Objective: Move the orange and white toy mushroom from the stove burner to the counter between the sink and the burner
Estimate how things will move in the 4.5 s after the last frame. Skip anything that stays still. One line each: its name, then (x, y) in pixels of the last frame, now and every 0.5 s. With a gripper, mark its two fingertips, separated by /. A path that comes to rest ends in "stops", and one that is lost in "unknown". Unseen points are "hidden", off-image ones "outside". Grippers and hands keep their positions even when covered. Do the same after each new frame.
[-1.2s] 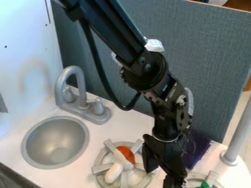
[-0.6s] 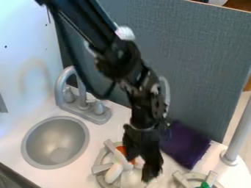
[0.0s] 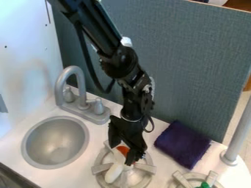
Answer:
orange and white toy mushroom: (120, 164) (120, 164) (120, 164) (118, 165) (107, 166) (89, 164) (76, 163) (71, 164) (71, 165) (71, 167)
black robot gripper: (113, 147)/(128, 165) (112, 150)/(127, 167) (112, 153)/(125, 167) (111, 157)/(122, 168) (100, 158)/(111, 169) (82, 156)/(95, 166) (68, 156)/(82, 165) (64, 157)/(77, 165) (65, 150)/(82, 158) (67, 143)/(88, 152)

